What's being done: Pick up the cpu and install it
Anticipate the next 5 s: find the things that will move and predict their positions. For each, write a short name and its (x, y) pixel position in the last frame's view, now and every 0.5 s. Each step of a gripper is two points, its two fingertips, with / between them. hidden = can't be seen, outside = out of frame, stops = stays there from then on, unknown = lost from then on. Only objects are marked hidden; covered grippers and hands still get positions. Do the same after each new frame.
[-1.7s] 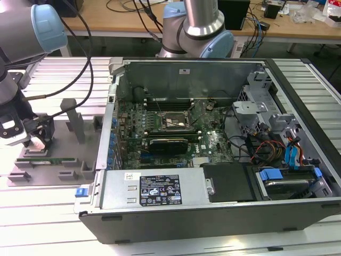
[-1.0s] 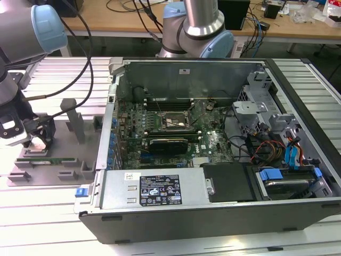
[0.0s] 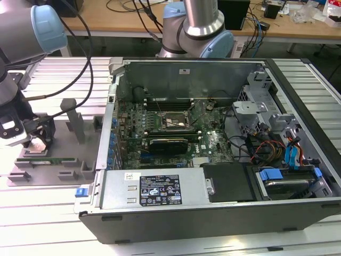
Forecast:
silver square CPU: (36, 145) (36, 145) (36, 145) (35, 145) (35, 145) (32, 141) (29, 137) (27, 133) (21, 125) (17, 120) (17, 119)
gripper: (52, 146)/(32, 147) (52, 146)/(32, 147) (52, 147)/(32, 147) (50, 147)/(33, 147) (50, 146)/(33, 147) (47, 141)/(29, 142) (45, 140)/(28, 140) (42, 134)/(23, 135) (37, 128)/(18, 128) (34, 123)/(14, 123) (34, 123)/(14, 123)

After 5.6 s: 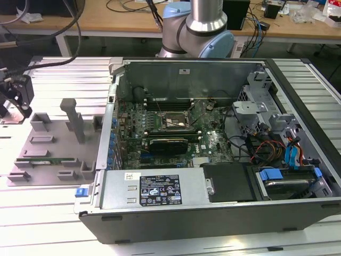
silver square CPU: (13, 116) (12, 114) (10, 111) (8, 109) (6, 106) (3, 103) (1, 99) (0, 96) hidden hidden hidden
gripper: (31, 119)/(11, 119) (30, 116)/(9, 116) (29, 115)/(8, 115) (27, 112)/(6, 112) (25, 110)/(4, 110) (23, 106)/(1, 107) (21, 103)/outside (18, 100)/outside (17, 97)/outside (15, 95)/outside (13, 92)/outside

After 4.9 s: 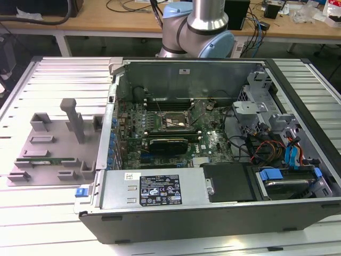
silver square CPU: hidden hidden hidden hidden hidden hidden (3, 71) (17, 71) (31, 71) (43, 71) (55, 71)
gripper: (14, 93)/outside (11, 89)/outside (9, 85)/outside (6, 81)/outside (3, 76)/outside (11, 76)/outside (21, 76)/outside (37, 76)/(13, 76) (52, 76)/(27, 76) (64, 76)/(40, 76) (73, 76)/(48, 76)

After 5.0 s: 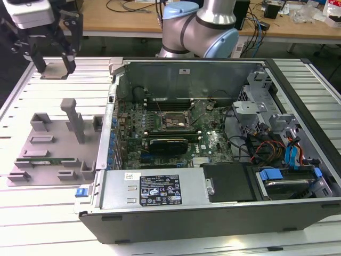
silver square CPU: (55, 71) (68, 71) (79, 71) (88, 71) (99, 71) (115, 71) (128, 71) (139, 71) (152, 71) (163, 71) (173, 72)
gripper: (73, 76)/(48, 76) (83, 76)/(59, 76) (95, 76)/(72, 76) (105, 76)/(81, 76) (114, 75)/(90, 75) (125, 75)/(102, 75) (141, 75)/(118, 75) (152, 75)/(129, 75) (164, 75)/(141, 75) (178, 75)/(155, 75) (184, 76)/(161, 76)

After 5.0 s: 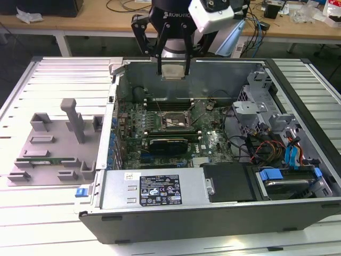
silver square CPU: (173, 72) (173, 81) (172, 84) (172, 87) (172, 91) (171, 94) (171, 97) (171, 98) (170, 100) (170, 101) (170, 103)
gripper: (184, 76)/(161, 76) (183, 83)/(161, 83) (183, 87)/(161, 87) (182, 91)/(161, 91) (182, 95)/(161, 95) (181, 98)/(161, 98) (181, 100)/(161, 100) (180, 101)/(161, 101) (180, 102)/(161, 103) (180, 104)/(161, 104) (179, 105)/(161, 105)

